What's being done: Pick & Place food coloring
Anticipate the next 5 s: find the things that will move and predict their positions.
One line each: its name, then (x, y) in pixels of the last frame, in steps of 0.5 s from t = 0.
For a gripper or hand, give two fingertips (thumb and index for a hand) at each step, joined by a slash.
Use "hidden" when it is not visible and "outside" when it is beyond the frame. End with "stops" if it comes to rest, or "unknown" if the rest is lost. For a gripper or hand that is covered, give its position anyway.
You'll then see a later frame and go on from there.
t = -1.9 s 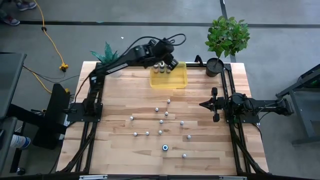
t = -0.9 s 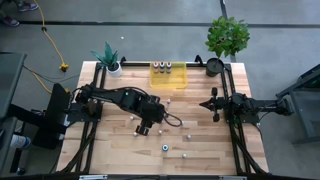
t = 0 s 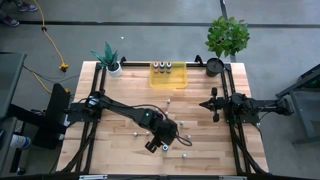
robot's left gripper: (167, 139)/(163, 145) (166, 143)/(162, 148) (168, 143)/(162, 152) (170, 143)/(163, 151) (170, 144)/(164, 152) (168, 145)/(164, 150) (167, 145)/(165, 148) (170, 131)/(171, 135) (173, 112)/(175, 115) (172, 86)/(174, 89) (173, 65)/(175, 68)

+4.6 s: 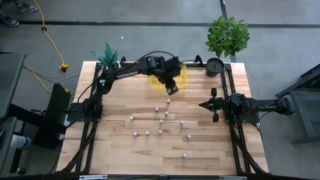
blue food coloring bottle: hidden hidden hidden hidden (162, 75) (160, 74) (158, 70) (155, 66) hidden (155, 71) (155, 72)
human hand: outside outside (177, 179)/(171, 177) (175, 179)/(170, 177) (174, 179)/(169, 177) (171, 178)/(166, 172) (164, 178)/(159, 171) (155, 179)/(151, 179) (152, 179)/(147, 179) (155, 179)/(151, 174) (156, 179)/(152, 173)
robot's left gripper: (172, 81)/(173, 84) (173, 64)/(175, 67) (174, 60)/(176, 62) (173, 63)/(175, 66) (167, 71)/(168, 74) (160, 69)/(162, 71) (158, 66)/(160, 68) (154, 61)/(157, 63) (154, 66)/(156, 68) (154, 68)/(156, 70) (154, 69)/(156, 71)

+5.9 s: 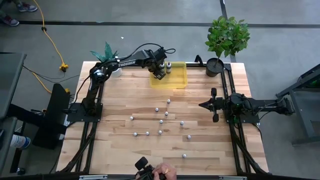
robot's left gripper: (155, 70)/(157, 72) (154, 69)/(158, 72) (153, 63)/(157, 67) (142, 73)/(146, 77) (136, 95)/(140, 99) (126, 112)/(130, 116) (129, 114)/(133, 118) (130, 116)/(134, 120) (131, 117)/(133, 119) (135, 115)/(135, 115) (142, 97)/(142, 98)

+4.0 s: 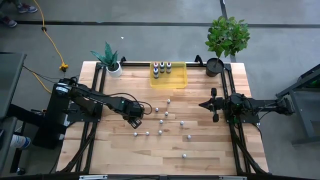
robot's left gripper: (131, 117)/(133, 119) (135, 115)/(135, 115) (142, 97)/(142, 98) (151, 80)/(152, 81) (157, 78)/(158, 79) (156, 81)/(157, 82) (156, 82)/(156, 83) (155, 82)/(157, 84) (156, 80)/(159, 83) (157, 76)/(160, 79) (163, 76)/(166, 79)

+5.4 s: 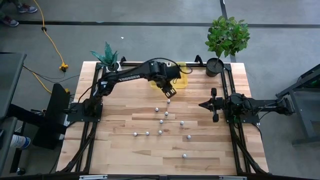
robot's left gripper: (165, 85)/(167, 88) (165, 96)/(168, 102) (167, 98)/(170, 104) (167, 98)/(170, 104) (168, 97)/(171, 103) (168, 99)/(169, 101) (168, 99)/(169, 100) (169, 92)/(169, 93) (163, 79)/(164, 79) (162, 80)/(163, 80) (160, 81)/(160, 81)

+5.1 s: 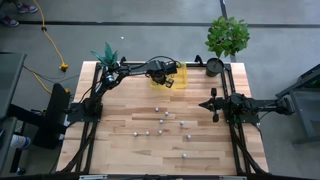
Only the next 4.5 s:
robot's left gripper: (159, 81)/(160, 81) (160, 82)/(161, 83) (159, 81)/(161, 83) (159, 81)/(161, 82) (161, 80)/(163, 82) (163, 76)/(166, 78) (151, 83)/(153, 86) (137, 110)/(138, 112) (129, 116)/(129, 123) (133, 122)/(131, 130)

